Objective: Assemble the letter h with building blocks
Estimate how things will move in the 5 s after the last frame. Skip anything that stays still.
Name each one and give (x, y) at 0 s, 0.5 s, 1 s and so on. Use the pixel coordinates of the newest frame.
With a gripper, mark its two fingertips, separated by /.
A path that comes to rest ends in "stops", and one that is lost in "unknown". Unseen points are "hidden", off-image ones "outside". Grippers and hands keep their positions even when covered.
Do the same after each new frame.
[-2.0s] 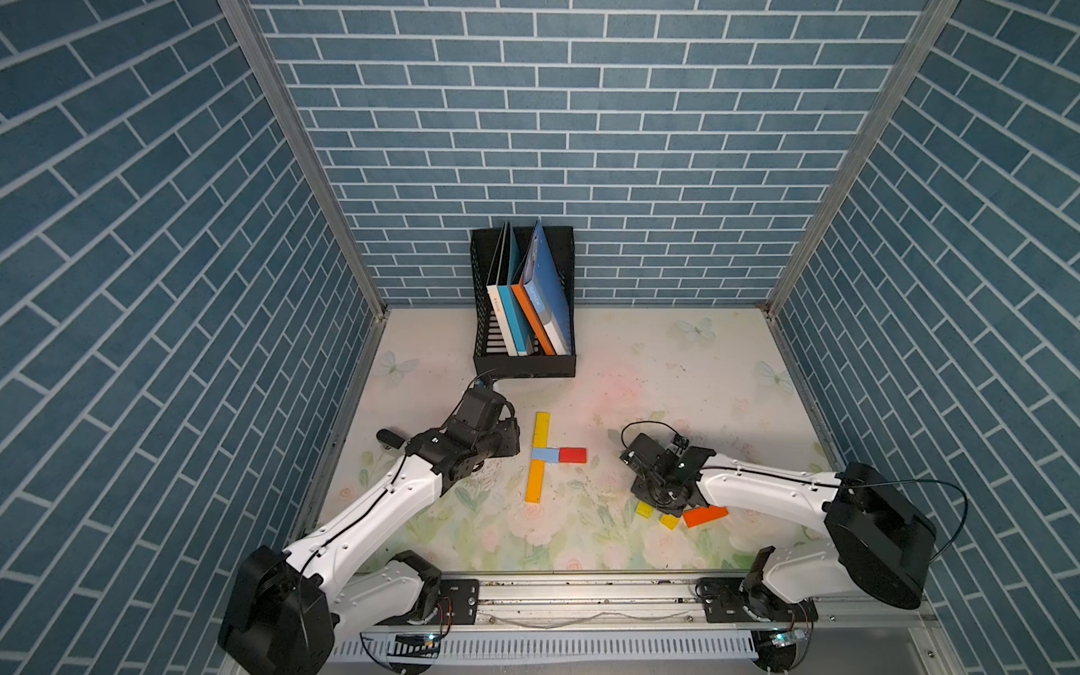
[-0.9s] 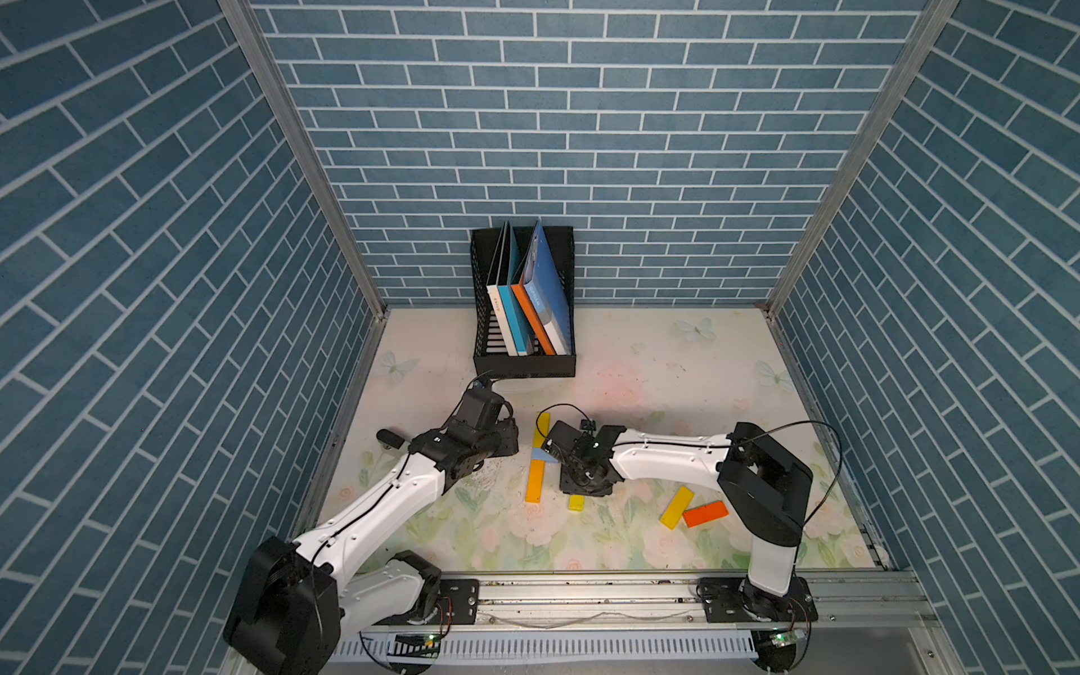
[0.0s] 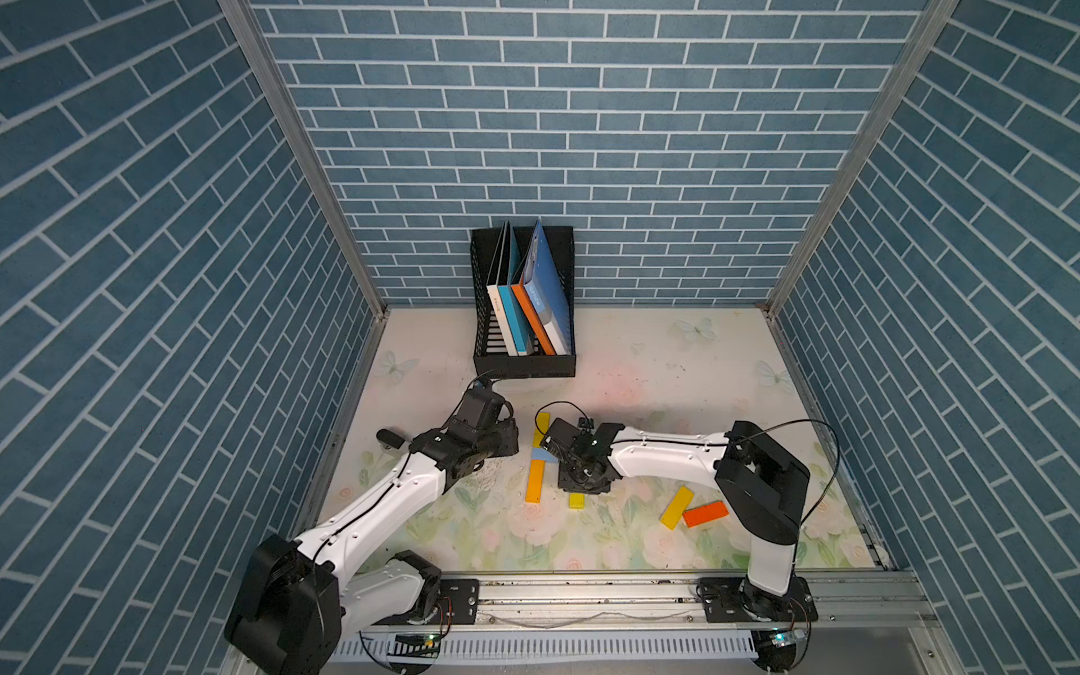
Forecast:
robot's right gripper: (569, 482)/(581, 483) (562, 467)/(588, 471) (584, 428)/(597, 431) (576, 439)/(586, 442) (573, 446)/(582, 448) (571, 438)/(583, 440) (559, 471)/(586, 471) (563, 481)/(584, 482) (568, 483)/(580, 485) (566, 482)/(581, 484) (566, 465)/(592, 468)

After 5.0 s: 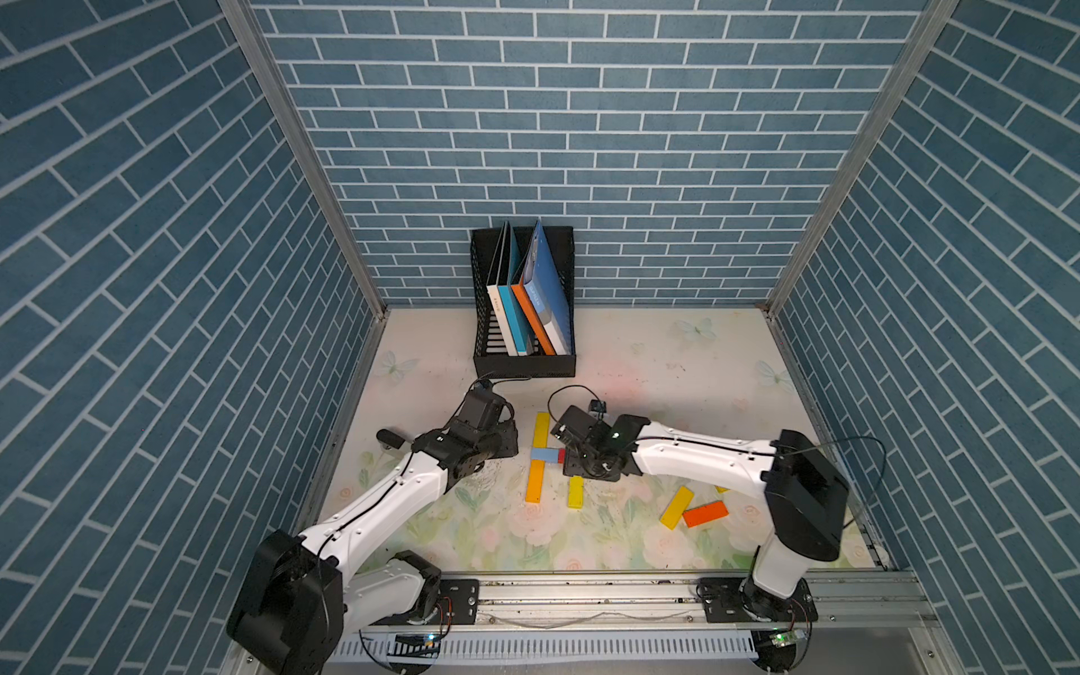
long teal block: hidden (641, 451) (641, 451) (637, 449) (629, 445) (635, 448) (620, 437) stops
robot's right gripper: (570, 461)/(596, 465) (657, 472)/(681, 481) (623, 442)/(649, 447) (620, 443)/(644, 447) (617, 444)/(630, 447) (636, 457)/(647, 459) (609, 435)/(620, 435) (606, 431)/(635, 433) (643, 444)/(673, 449) (632, 468)/(661, 470) (629, 472)/(653, 473)

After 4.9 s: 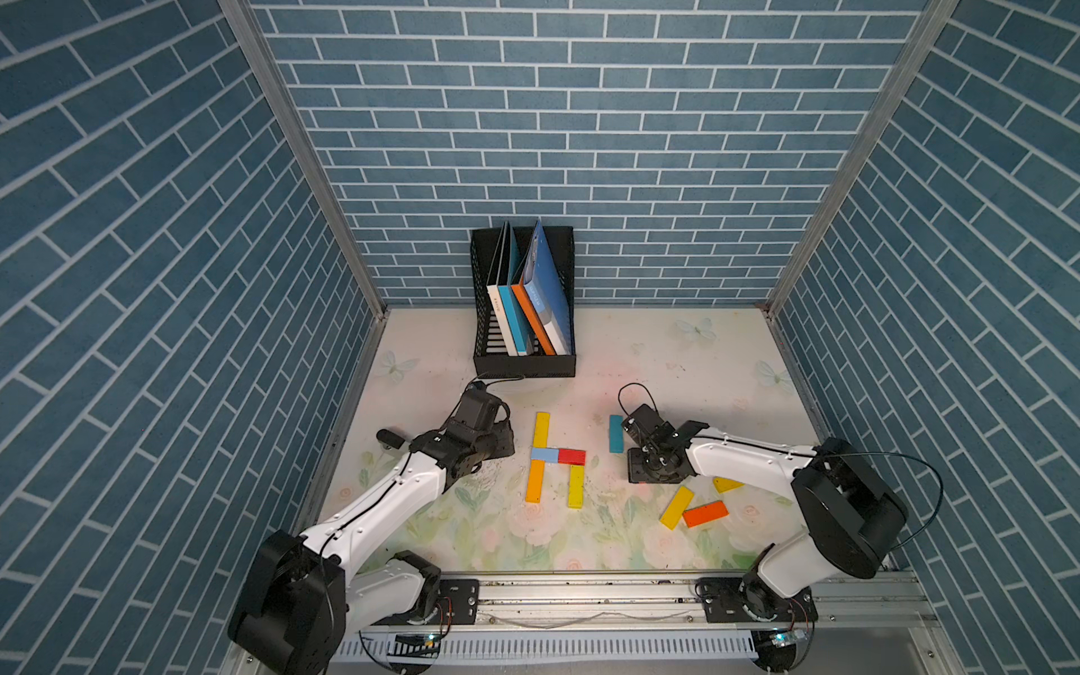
robot's right gripper: (631, 472)/(655, 473) (610, 460)/(635, 464) (609, 467)/(634, 470) (607, 461)/(631, 464) (612, 460)/(636, 462) (610, 462)/(640, 464) (611, 461)/(636, 463) (607, 460)/(637, 462) stops

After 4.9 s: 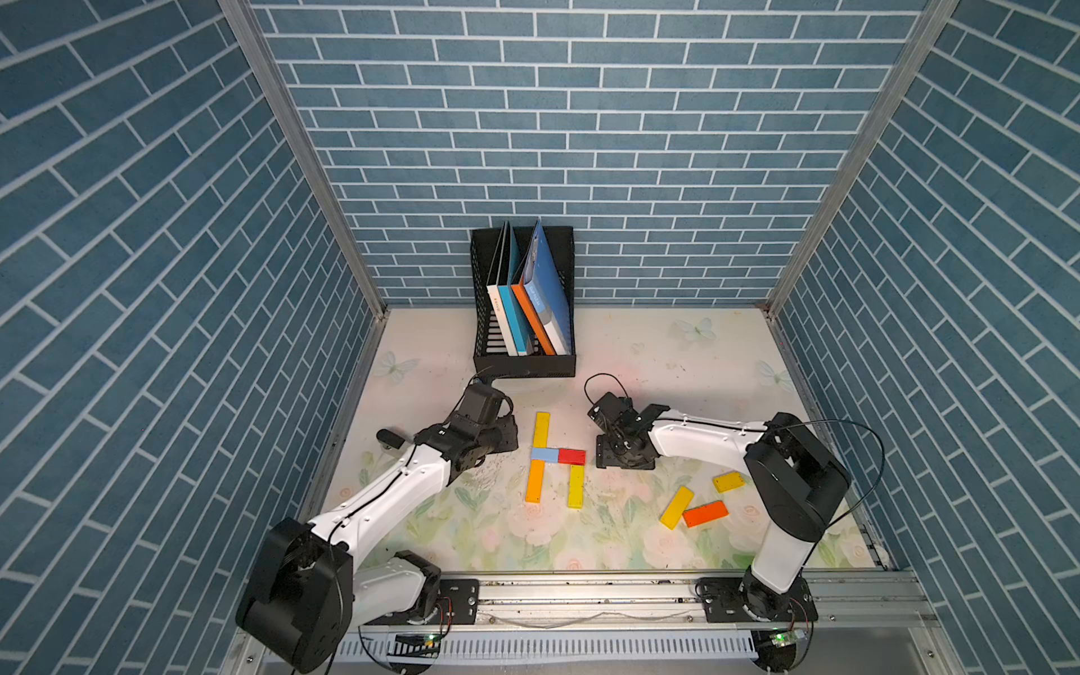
short golden-yellow block: (727, 481) (727, 481) (727, 482) (715, 476) hidden (694, 459) hidden hidden hidden hidden (656, 457)
robot's right gripper: (602, 459)/(633, 460) (633, 438)/(667, 446) (719, 482)/(744, 501) (714, 473)/(723, 479) (658, 455)/(682, 460) (686, 455)/(721, 470) (674, 455)/(708, 463) (670, 458)/(694, 461) (644, 452)/(668, 454) (640, 454)/(663, 457) (638, 442)/(671, 448)

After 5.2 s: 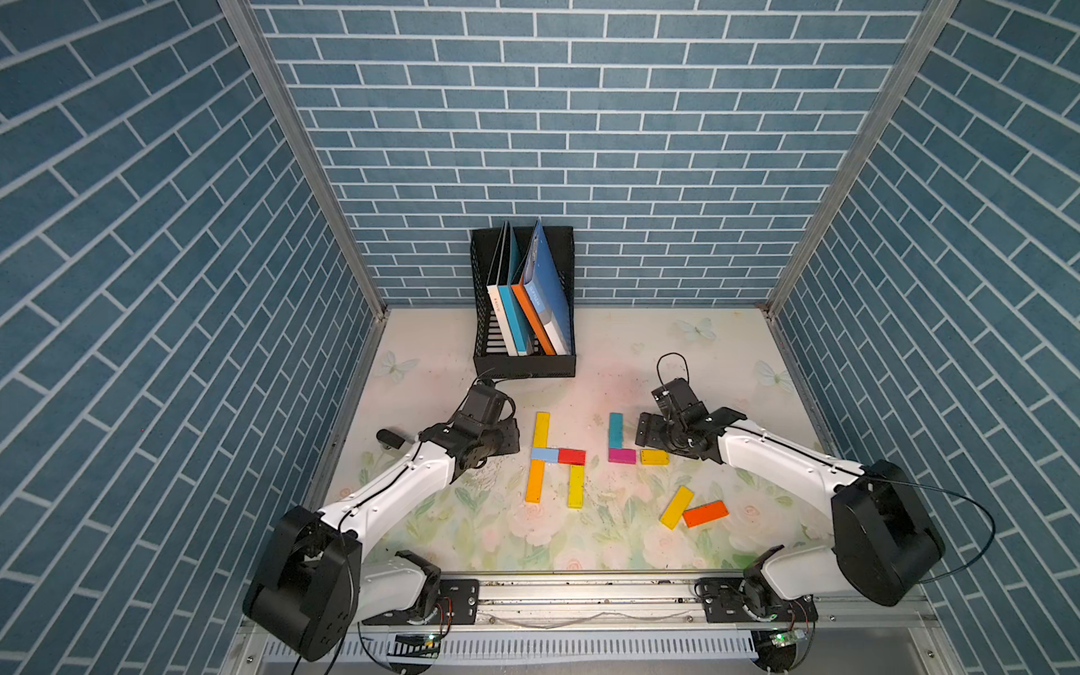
long golden-yellow block: (677, 508) (677, 508) (677, 508) (677, 508) (677, 508) (677, 508) (677, 508) (677, 509) (665, 506) (631, 498) (618, 494)
robot's right gripper: (638, 432)/(673, 441) (634, 441)/(667, 452) (628, 444)/(660, 455) (628, 443)/(660, 457) (629, 443)/(660, 457) (645, 450)/(677, 464) (651, 487)/(677, 498) (655, 491)/(681, 502) (666, 505)/(691, 514) (613, 490)/(624, 492) (607, 490)/(621, 492)

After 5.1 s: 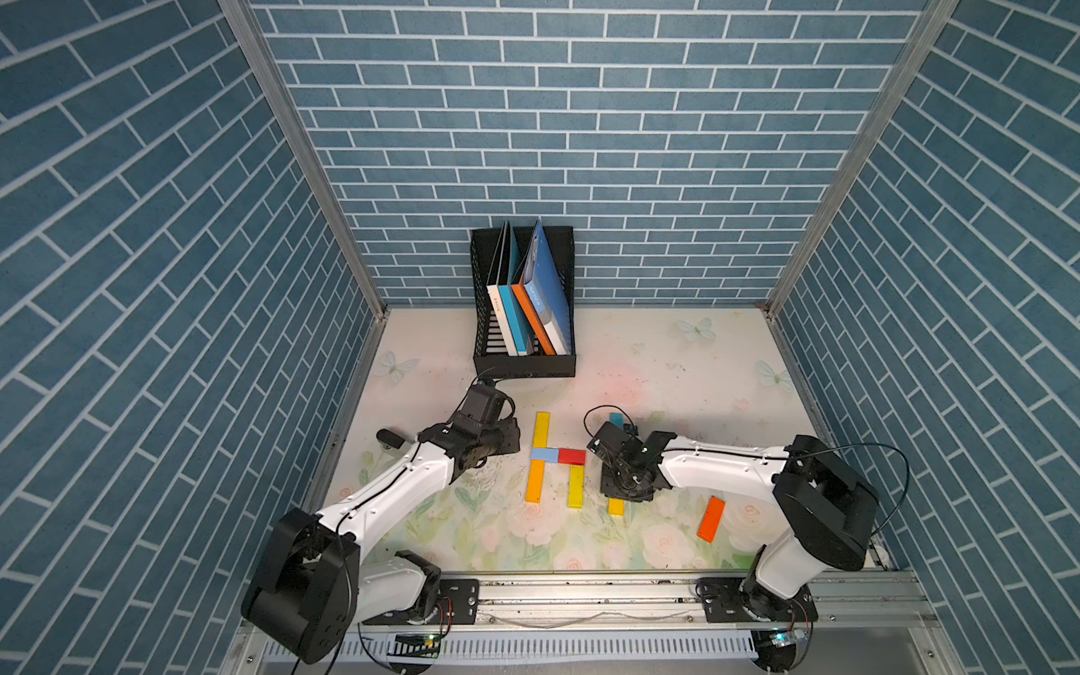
robot's right gripper: (608, 489)/(620, 491) (598, 485)/(620, 489) (608, 491)/(620, 494) (609, 485)/(621, 487) (605, 483)/(622, 485) (607, 482)/(620, 484) (600, 480)/(620, 482) (605, 473)/(634, 477) (682, 502)/(708, 513) (691, 495)/(720, 509) (696, 513)/(708, 519)

